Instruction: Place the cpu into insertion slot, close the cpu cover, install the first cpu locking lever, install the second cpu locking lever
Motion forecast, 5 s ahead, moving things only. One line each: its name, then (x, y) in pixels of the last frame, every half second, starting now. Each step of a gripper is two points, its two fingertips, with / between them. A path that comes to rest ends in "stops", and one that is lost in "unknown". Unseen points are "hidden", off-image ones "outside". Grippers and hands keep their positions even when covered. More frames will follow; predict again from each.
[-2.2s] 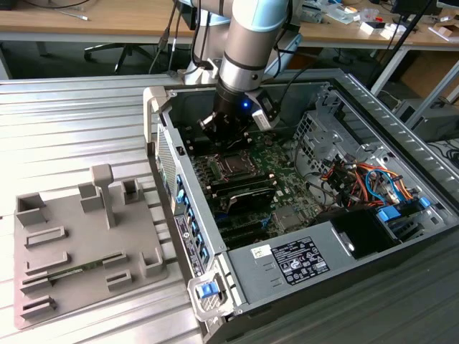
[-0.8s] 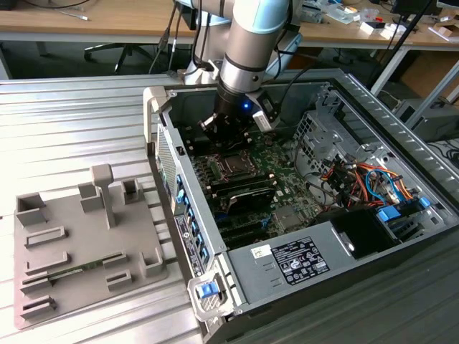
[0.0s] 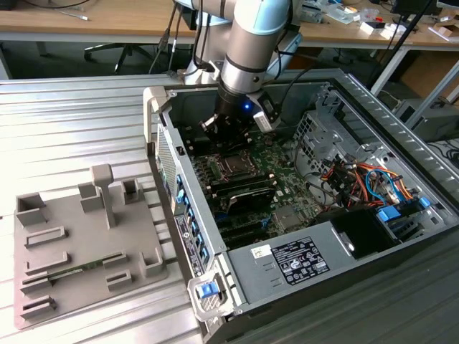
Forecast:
gripper: (224, 149)/(224, 149) (225, 149)/(225, 149) (226, 149)/(226, 149) (226, 149)/(226, 149) (227, 149)/(227, 149) (229, 149)/(228, 149) (231, 149)/(231, 149) (233, 148)/(233, 148) (236, 148)/(235, 148) stops

